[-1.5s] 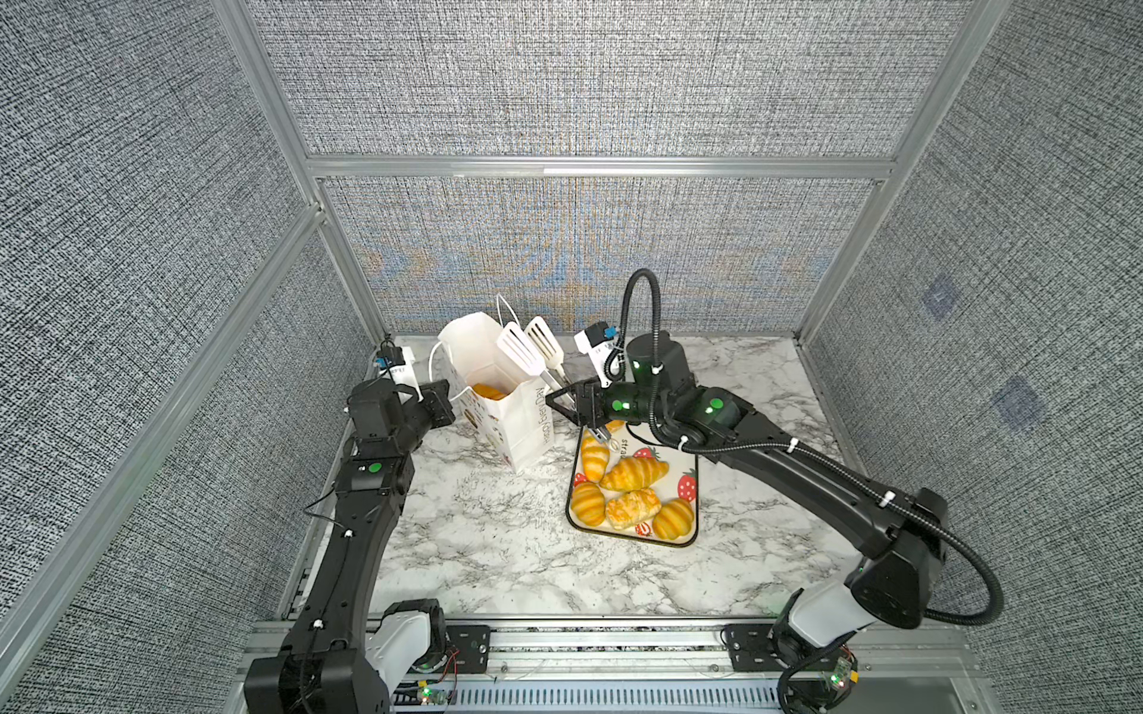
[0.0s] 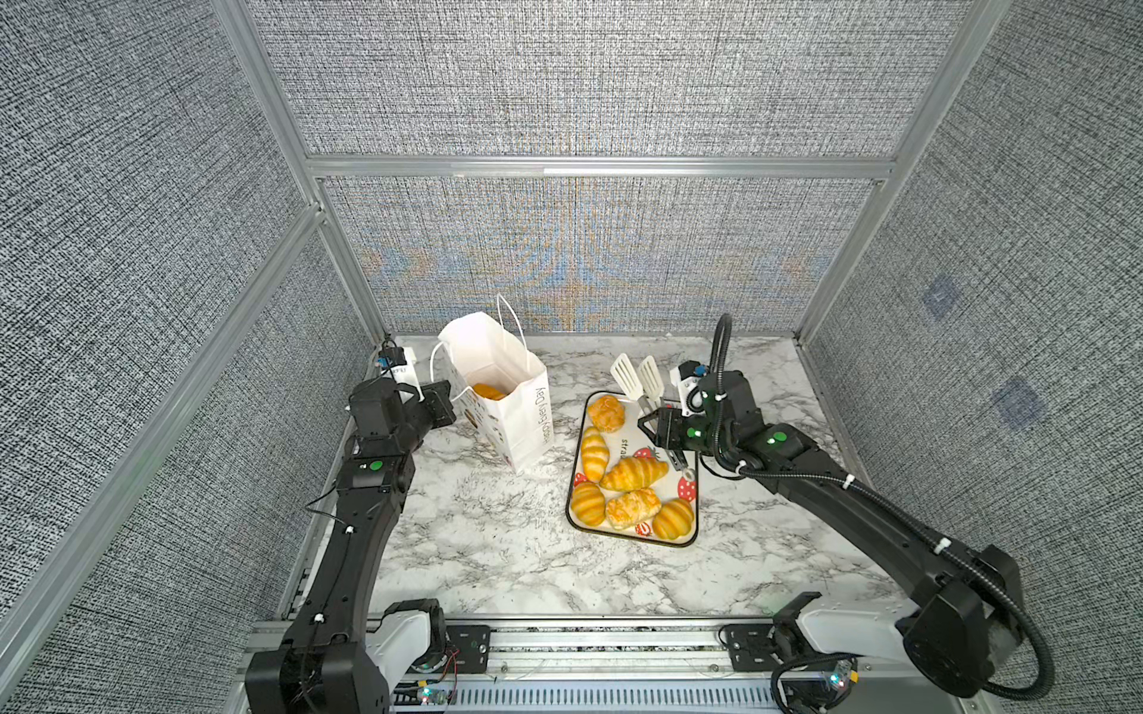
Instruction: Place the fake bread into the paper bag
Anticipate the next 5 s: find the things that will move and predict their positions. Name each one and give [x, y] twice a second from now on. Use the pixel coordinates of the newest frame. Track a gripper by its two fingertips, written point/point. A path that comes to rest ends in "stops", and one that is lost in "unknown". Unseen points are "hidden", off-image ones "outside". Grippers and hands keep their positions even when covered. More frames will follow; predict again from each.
robot's right gripper: [639, 423]/[656, 424] [640, 433]/[657, 438] [638, 437]/[655, 444] [634, 438]/[646, 442] [632, 439]/[643, 444] [631, 442]/[642, 446] [628, 435]/[643, 441] [624, 430]/[641, 438] [616, 441]/[636, 448] stops

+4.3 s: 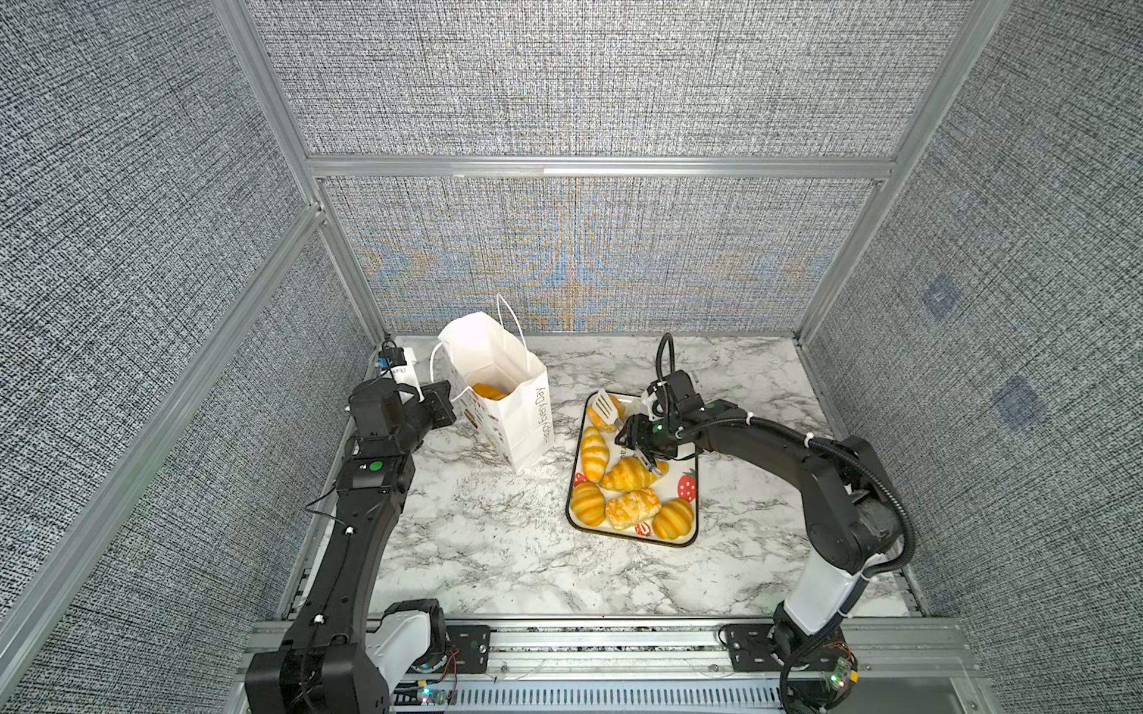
round knotted bread bun: [607, 414] [607, 414] [607, 412] [610, 396] [600, 377] [577, 364] [549, 358] [524, 354] [504, 350] [502, 359] hidden
robot's right gripper: [617, 441]/[638, 448] [620, 441]/[636, 445] [627, 439]/[635, 442] [633, 431]/[641, 433] [627, 417]/[635, 418] [614, 409]/[622, 408] [591, 408]/[599, 406] [564, 402]/[573, 399] [547, 398]/[556, 395] [543, 403]/[555, 400] [543, 406]/[559, 403]

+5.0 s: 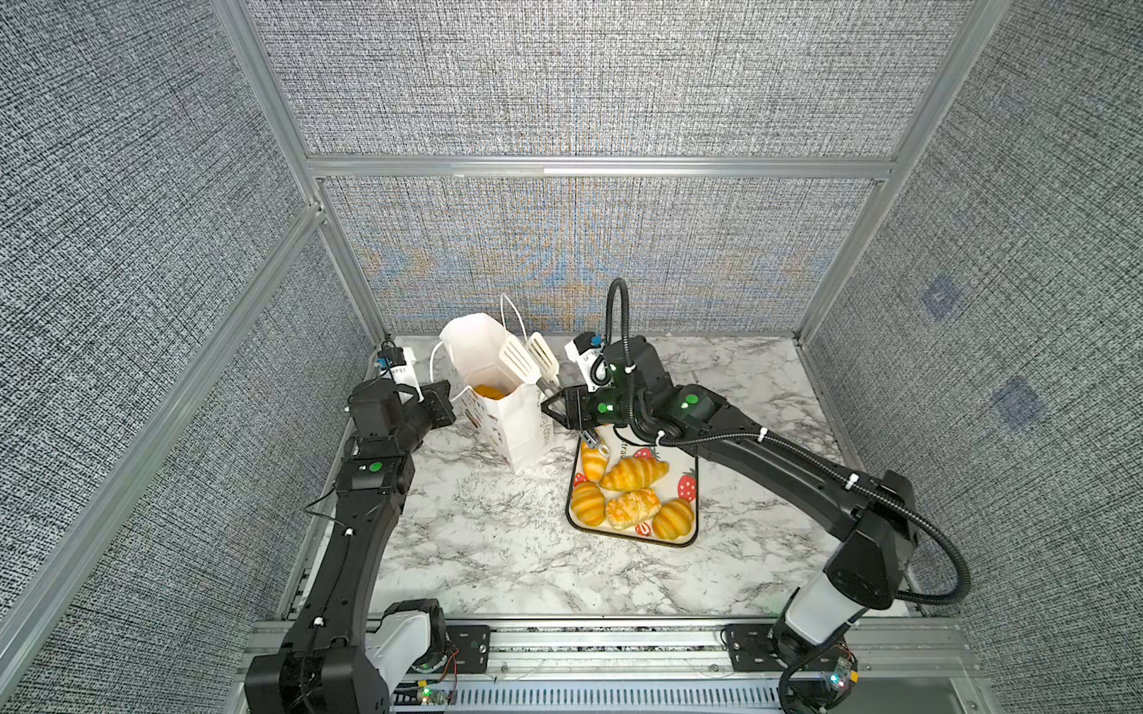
robot's right gripper: [543, 406]/[559, 403] [549, 403]/[565, 399] [572, 403]/[589, 398] [602, 412]/[619, 408] [618, 427]/[636, 425] [624, 453]/[643, 452] [621, 467]/[640, 467] [616, 478]/[635, 478] stops

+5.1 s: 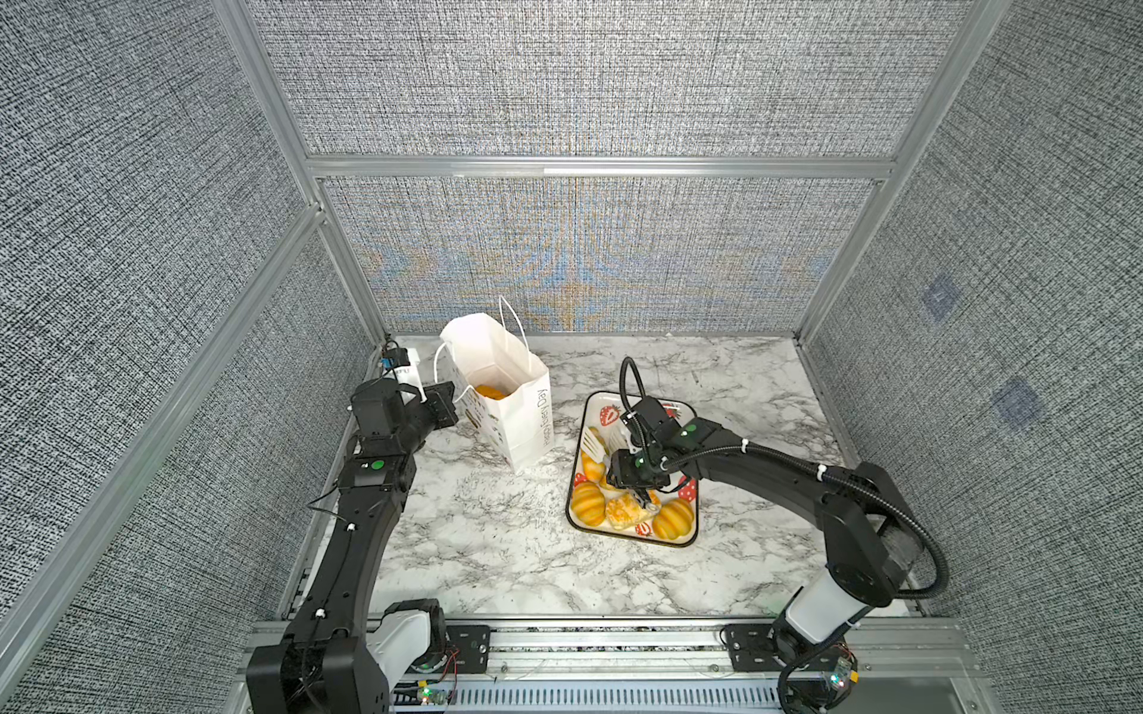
long bread loaf: [593, 453] [593, 453] [593, 453] [595, 453] [600, 444] [605, 428] [604, 412] [599, 391] [589, 372] [564, 362] [530, 355]
robot's right gripper: [608, 481]/[628, 481] [606, 482]/[626, 482] [607, 484]/[626, 484] [611, 481]/[626, 481] [618, 472]/[632, 473] [626, 460]/[639, 460] [628, 447]/[640, 447] [626, 432]/[638, 432] [619, 421]/[630, 420] [601, 411]/[611, 409] [571, 403]/[581, 399]

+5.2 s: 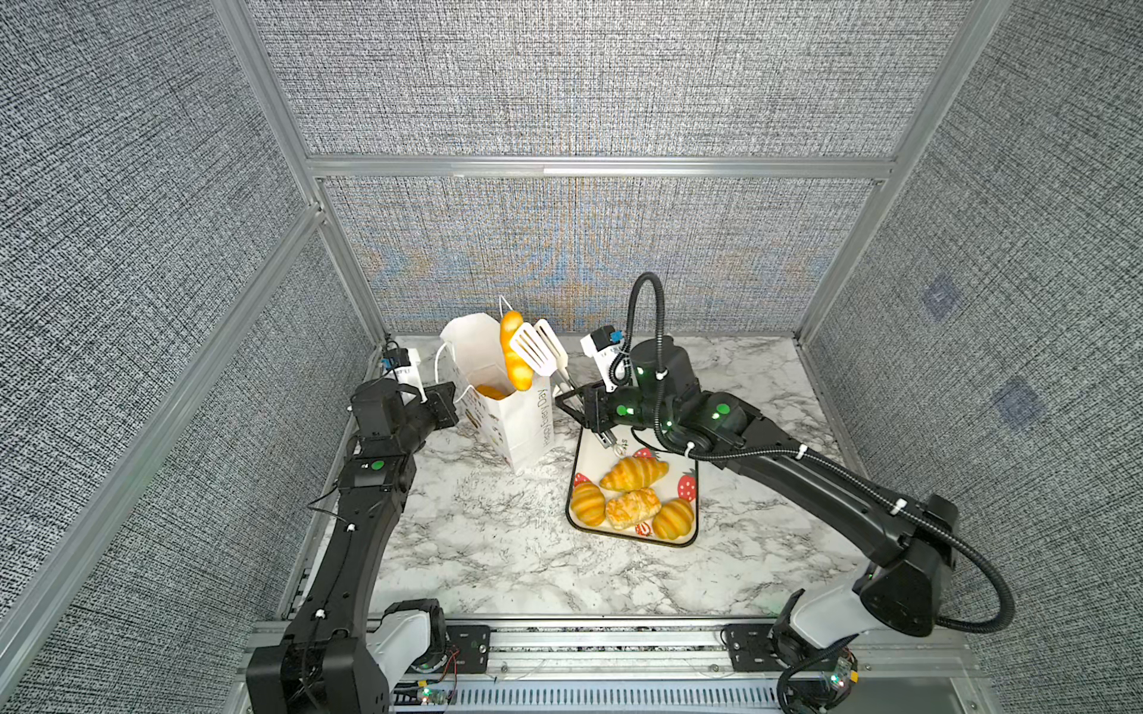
long bread loaf: [516, 352] [500, 349] [498, 353] [504, 360] [505, 364] [502, 381] [500, 394] stops
robot's right gripper: [557, 400]/[568, 397] [537, 395]/[548, 391] [534, 394]/[545, 391] [540, 403]/[552, 400] [540, 405]/[555, 401] [541, 405]/[558, 401] [543, 406]/[561, 401] [558, 406]/[575, 401] [592, 433]/[610, 429] [629, 468]/[648, 466] [668, 511]/[688, 514]

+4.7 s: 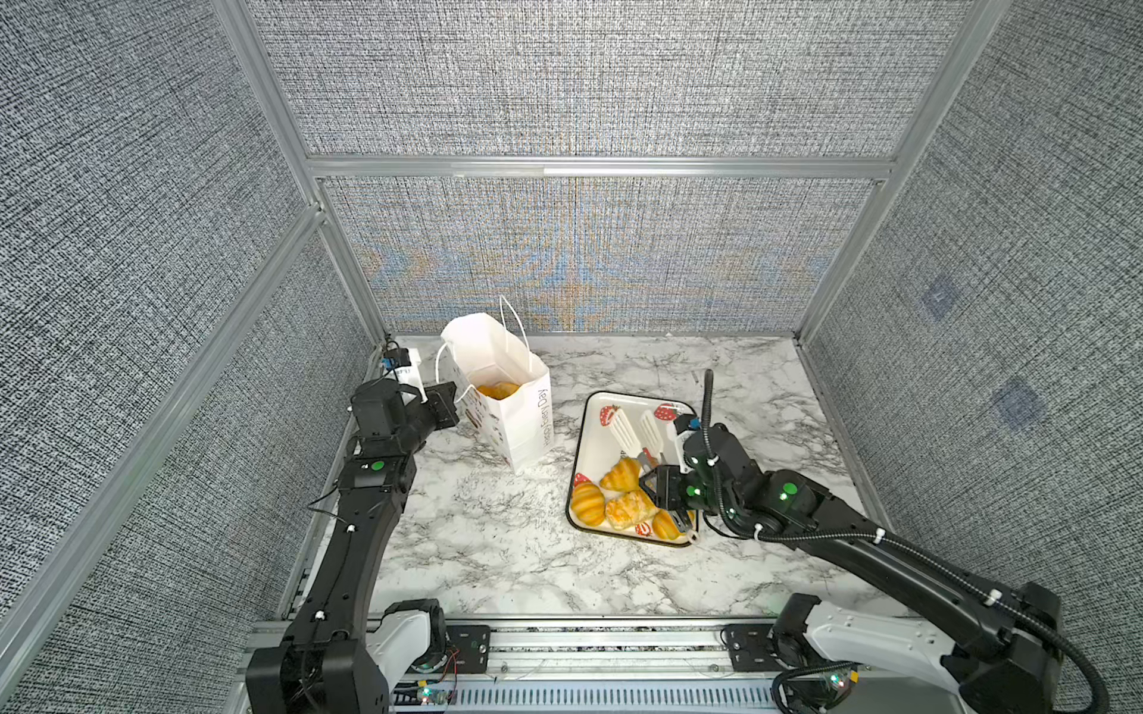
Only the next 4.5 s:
striped oval bread roll: [673, 519] [673, 519] [673, 519] [673, 519] [673, 519] [673, 519] [673, 519] [677, 510] [682, 497] [668, 473]
robot's right gripper: [640, 482]/[660, 482] [678, 523]/[698, 527] [695, 551]/[716, 556] [690, 561]/[712, 566] [687, 564]/[710, 569] [690, 566]/[713, 571] [685, 565]/[709, 570] [691, 564]/[710, 567] [702, 556]/[715, 559] [693, 526]/[706, 527]

